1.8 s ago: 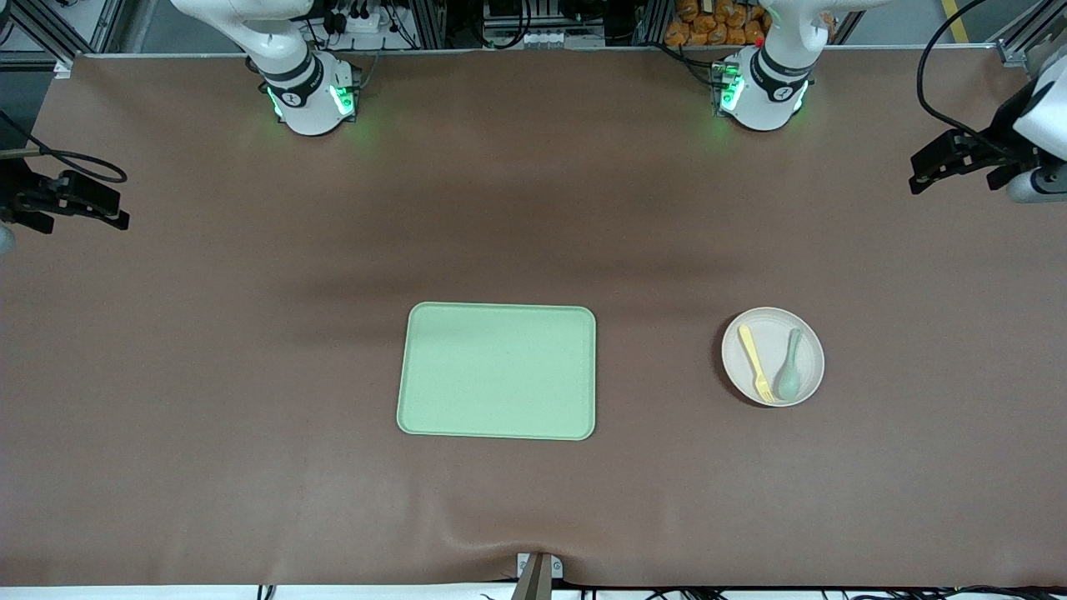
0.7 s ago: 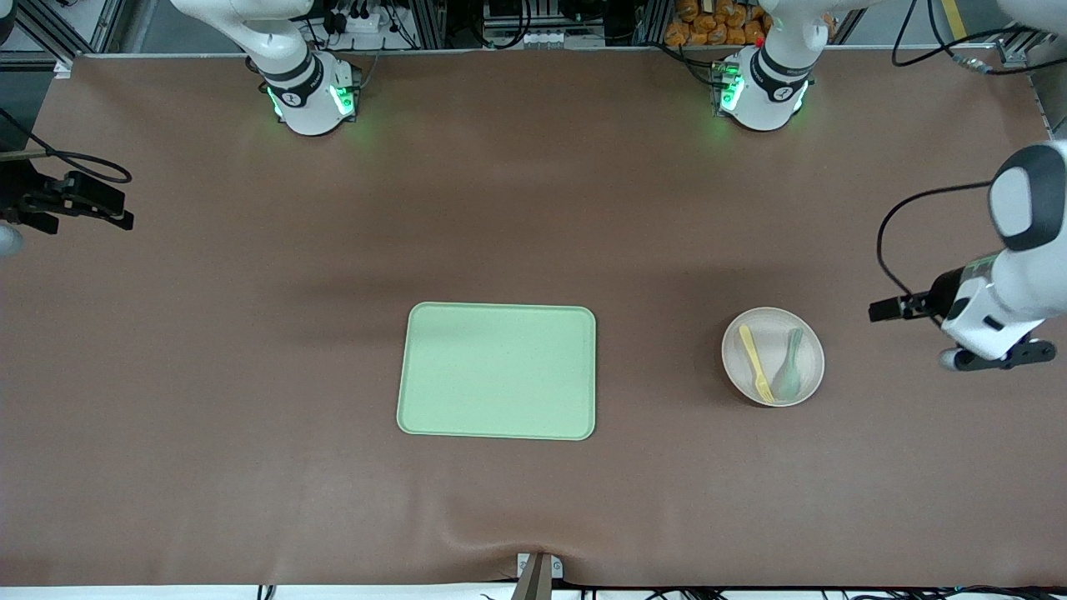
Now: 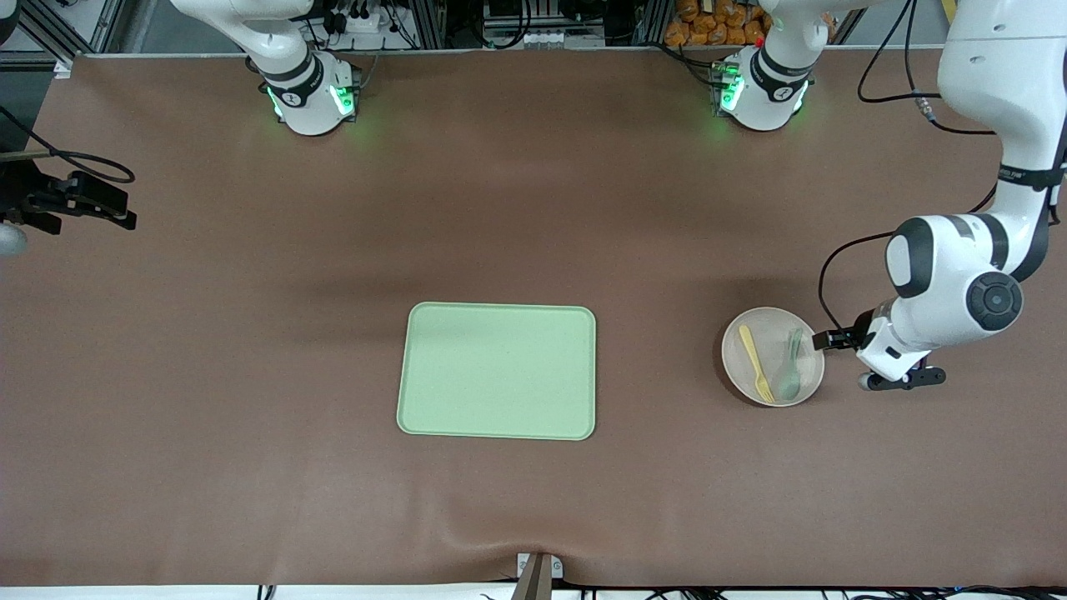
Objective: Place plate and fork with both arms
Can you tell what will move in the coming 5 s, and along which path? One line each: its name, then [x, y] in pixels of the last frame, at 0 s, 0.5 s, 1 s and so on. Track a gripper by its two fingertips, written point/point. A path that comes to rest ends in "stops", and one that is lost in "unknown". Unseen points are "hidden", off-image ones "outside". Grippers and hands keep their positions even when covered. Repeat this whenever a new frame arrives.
round beige plate: [774, 357] [774, 357] [772, 358] [760, 366] [700, 371] [626, 365] [562, 368] [552, 368] [541, 367] stops
yellow fork: [755, 363] [755, 363] [754, 365] [744, 373] [684, 378] [610, 372] [548, 375] [537, 374] [527, 372] stops
pale green spoon: [790, 367] [790, 367] [789, 368] [779, 374] [722, 381] [649, 377] [584, 378] [573, 377] [561, 376] stops
robot's left gripper: [817, 346]/[853, 341] [807, 350]/[837, 347] [810, 350]/[822, 349] [805, 354]/[807, 354] [770, 364]/[772, 364] [671, 355]/[673, 355] [607, 356]/[608, 355] [578, 352]/[580, 352] [581, 365]/[602, 362] [688, 377]/[741, 362] [841, 306]/[903, 284]
robot's right gripper: [62, 227]/[132, 223] [63, 228]/[133, 223] [64, 228]/[134, 224] [66, 228]/[135, 224] [69, 229]/[137, 224] [74, 229]/[142, 224] [75, 229]/[143, 224] [78, 229]/[146, 224] [78, 229]/[146, 224] [88, 231]/[156, 224] [127, 248]/[193, 238]

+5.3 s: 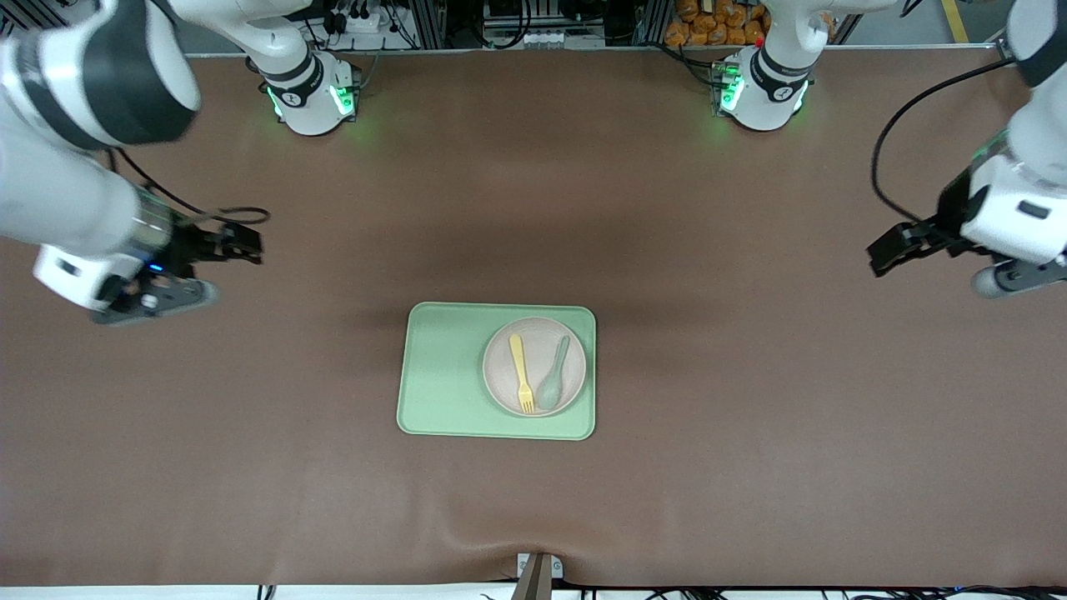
robot's left gripper: [881, 269]/[948, 251] [910, 252]/[978, 237] [902, 253]/[968, 238] stops
robot's right gripper: [199, 274]/[259, 259] [351, 327]/[401, 310] [437, 338]/[485, 327] [482, 352]/[526, 339] [488, 350]/[532, 335] [503, 352]/[542, 331] [504, 354]/[543, 332] [502, 357]/[540, 335] [507, 358]/[537, 341] stops

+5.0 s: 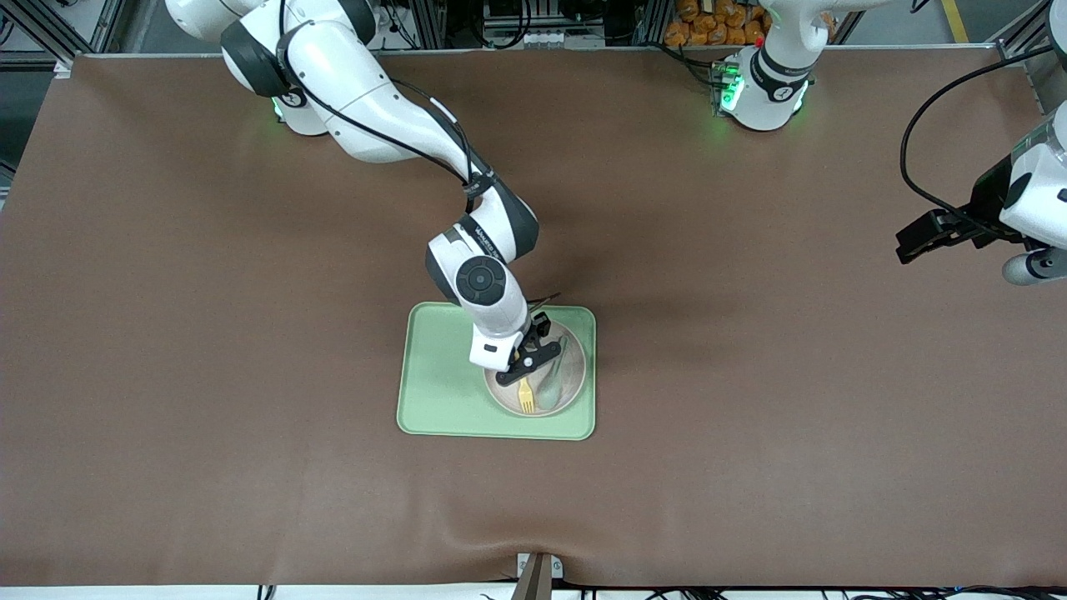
yellow fork: [522, 372] [530, 368] [530, 368] [533, 370] [532, 369] [530, 365] [526, 359] [523, 353] [522, 349] [519, 345] [508, 349]
robot's left gripper: [904, 258]/[970, 243] [903, 259]/[969, 244] [900, 258]/[967, 244] [899, 258]/[966, 244] [897, 258]/[964, 244] [897, 258]/[964, 244] [895, 258]/[961, 244] [895, 258]/[961, 244] [889, 258]/[955, 244] [885, 261]/[951, 249] [880, 263]/[946, 251]
robot's right gripper: [510, 357]/[533, 344] [517, 355]/[526, 350] [517, 355]/[527, 350] [521, 358]/[530, 353] [523, 358]/[532, 353] [517, 350]/[527, 346] [514, 343]/[523, 338] [509, 334]/[518, 330] [506, 327]/[516, 323] [506, 321]/[516, 316] [498, 324]/[509, 319]

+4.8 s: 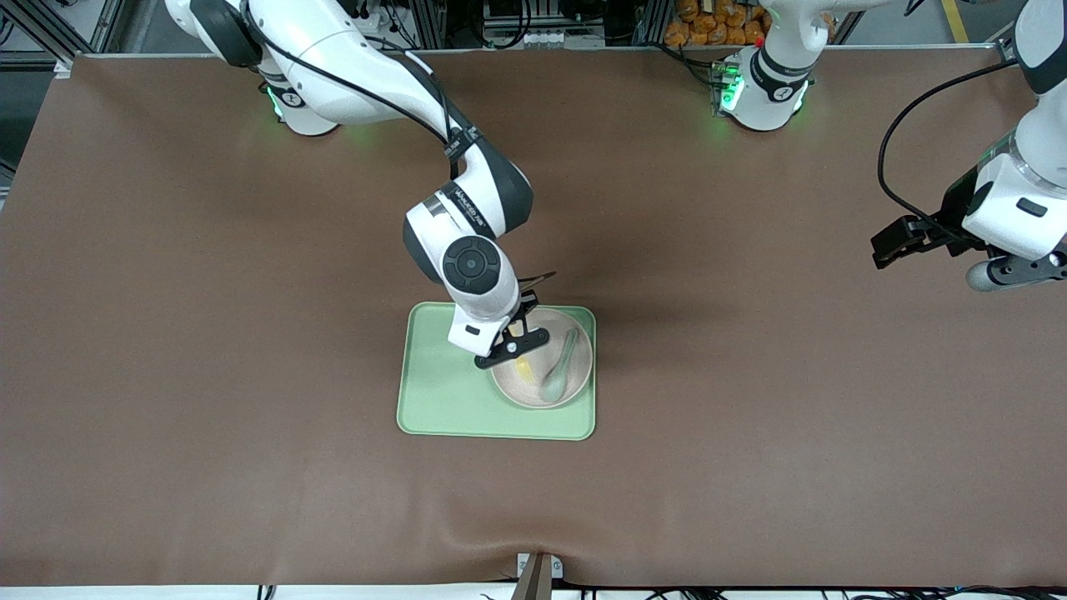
yellow fork: [514, 345] [497, 356] [475, 368] [455, 372] [439, 373] [429, 373] stops
robot's right gripper: [500, 324]/[510, 319] [489, 329]/[500, 326] [469, 343]/[480, 343] [449, 357]/[460, 357] [434, 350]/[445, 350] [426, 351]/[436, 351] [425, 347]/[435, 348] [419, 345]/[445, 346] [411, 346]/[454, 347] [393, 341]/[440, 340] [329, 327]/[379, 327]

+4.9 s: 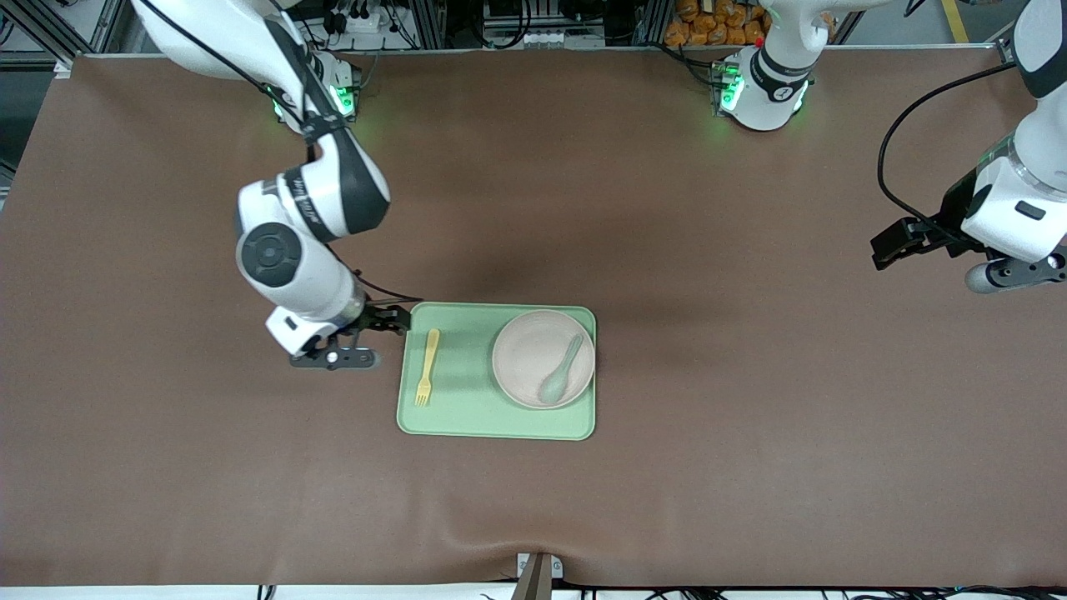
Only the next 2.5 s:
robot's right gripper: [348, 331]/[398, 330] [265, 303]/[318, 304] [170, 276]/[227, 276] [85, 223]/[151, 220] [13, 164]/[86, 164] [5, 164]/[77, 165]

